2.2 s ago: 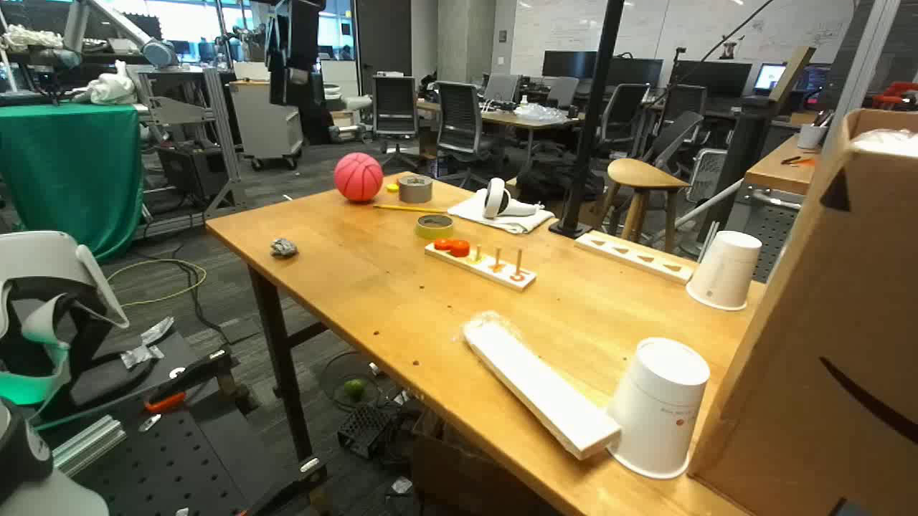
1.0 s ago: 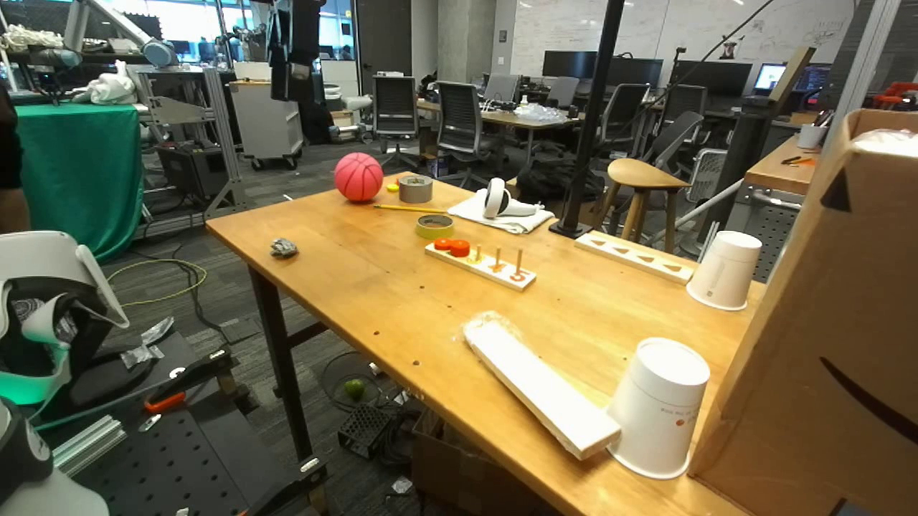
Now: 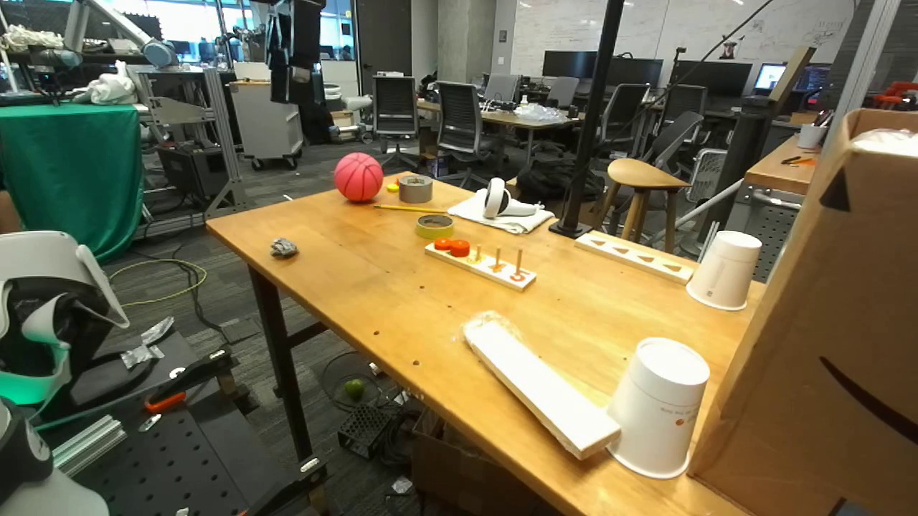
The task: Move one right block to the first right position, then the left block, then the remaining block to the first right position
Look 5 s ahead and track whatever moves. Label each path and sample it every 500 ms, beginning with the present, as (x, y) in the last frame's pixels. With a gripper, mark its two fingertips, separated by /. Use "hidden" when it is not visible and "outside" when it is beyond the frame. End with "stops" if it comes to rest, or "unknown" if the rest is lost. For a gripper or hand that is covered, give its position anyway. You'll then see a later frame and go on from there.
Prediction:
gripper: (299, 103)/(282, 103) (351, 121)/(318, 119) (423, 153)/(381, 150) (472, 152)/(426, 154) (456, 172)/(415, 176) (451, 183)/(412, 185) (453, 184)/(417, 190) (472, 208)/(444, 218) (486, 224)/(460, 233) (480, 223)/(455, 233) (482, 231)/(457, 242)

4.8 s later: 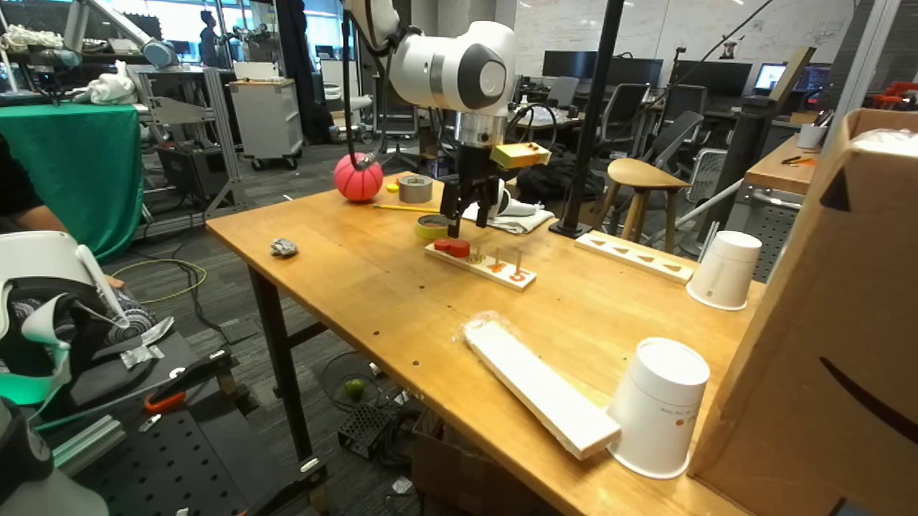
red ring block: (459, 245) (459, 245) (459, 245) (459, 245) (459, 245) (461, 245) (462, 245) (482, 235) (509, 229) (526, 231) (525, 240)
gripper: (481, 228)/(455, 237) (482, 236)/(456, 248) (482, 230)/(455, 243) (481, 231)/(453, 244) (477, 235)/(447, 247) (470, 242)/(452, 250) (468, 244)/(455, 250) (483, 231)/(469, 237) (530, 229)/(514, 235) (534, 232)/(517, 237) (535, 241)/(517, 245)

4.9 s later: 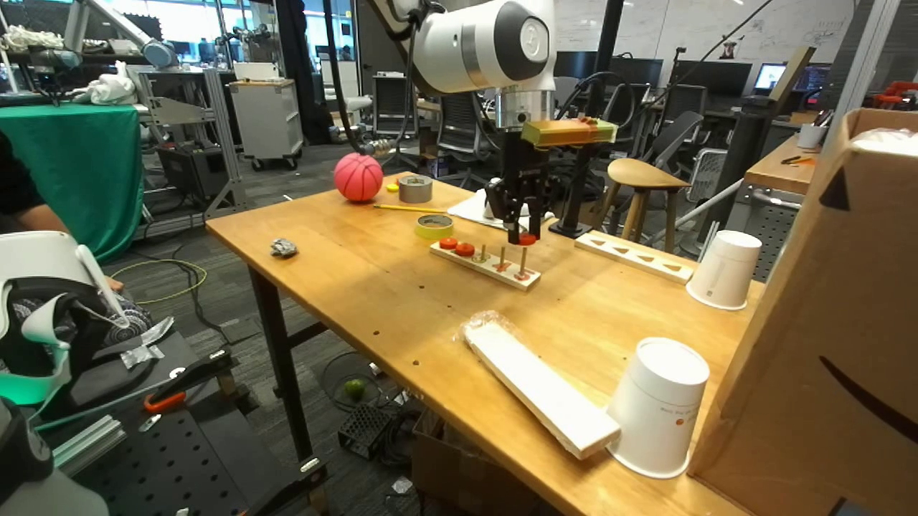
red ring block: (525, 239) (522, 245) (526, 244) (528, 245) (526, 245) (530, 252) (533, 259) (531, 281) stops
gripper: (535, 239)/(517, 244) (531, 247)/(512, 251) (536, 244)/(517, 248) (538, 245)/(519, 250) (536, 246)/(517, 251) (541, 252)/(521, 256) (545, 260)/(525, 264) (548, 257)/(511, 264) (505, 232)/(468, 241) (491, 236)/(457, 246) (492, 238)/(459, 247)

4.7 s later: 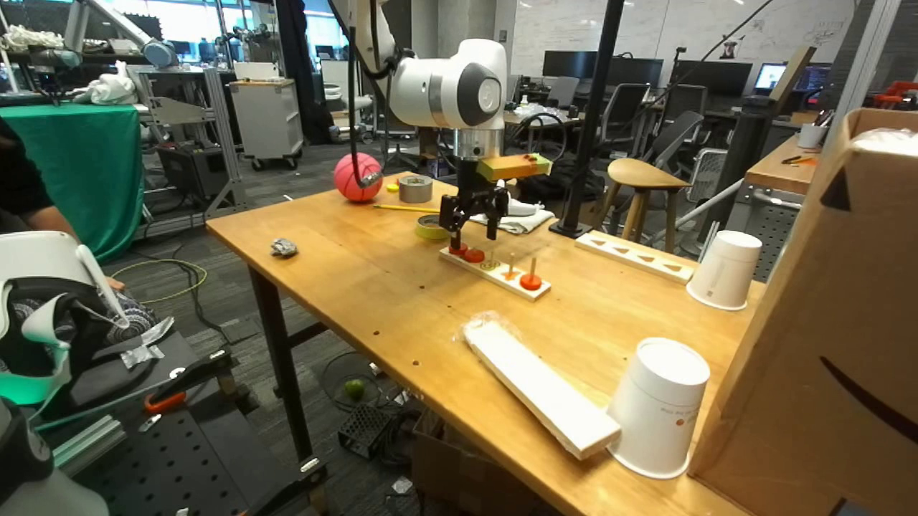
gripper: (491, 239)/(458, 249) (492, 237)/(460, 247) (487, 242)/(457, 251) (483, 244)/(453, 253) (481, 243)/(450, 252) (476, 247)/(446, 255) (468, 251)/(455, 255) (468, 251)/(455, 255) (468, 251)/(455, 254) (471, 249)/(452, 255) (470, 230)/(437, 240)

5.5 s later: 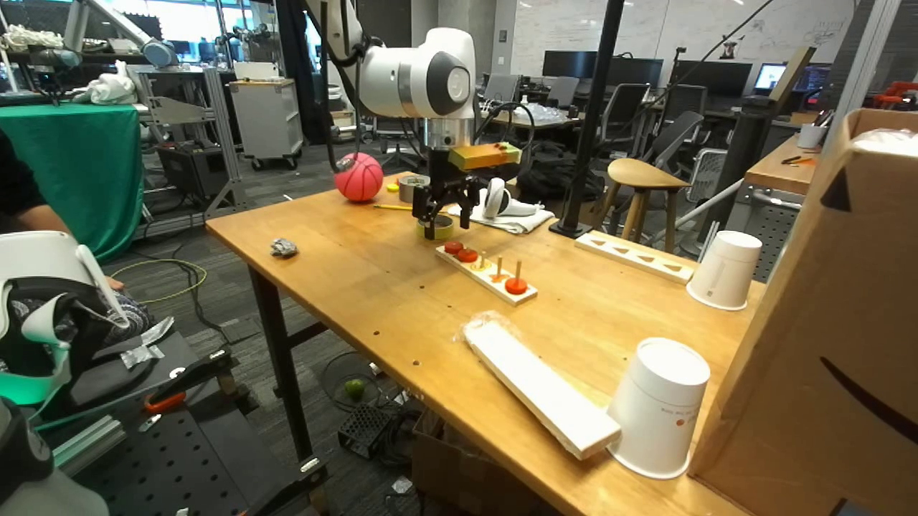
red ring block: (453, 248) (455, 247) (457, 245) (461, 241) (466, 237) (478, 236) (499, 236) (515, 224) (514, 238) (503, 251) (495, 258)
gripper: (464, 228)/(432, 238) (474, 240)/(442, 249) (470, 248)/(452, 253) (469, 247)/(455, 251) (473, 240)/(459, 245) (485, 240)/(470, 244) (510, 239)/(494, 243) (527, 226)/(509, 230) (526, 243)/(505, 246) (513, 263)/(490, 264) (508, 264)/(485, 267)

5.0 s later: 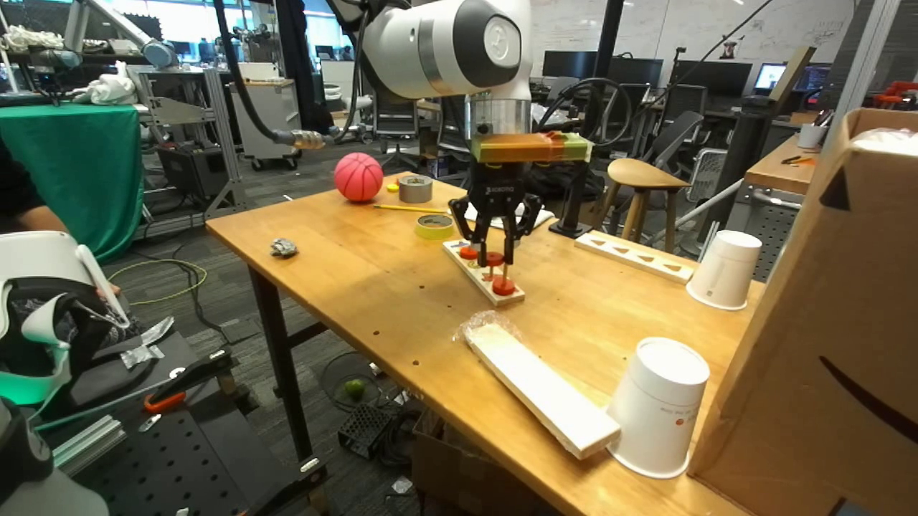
red ring block: (495, 258) (501, 258) (514, 255) (512, 256) (510, 256) (510, 255) (516, 249) (521, 241) (525, 238) (519, 241) (512, 244)
gripper: (508, 264)/(485, 267) (515, 264)/(492, 267) (528, 261)/(505, 265) (526, 264)/(502, 267) (523, 264)/(499, 266) (524, 262)/(501, 263) (530, 255)/(508, 257) (536, 245)/(514, 247) stops

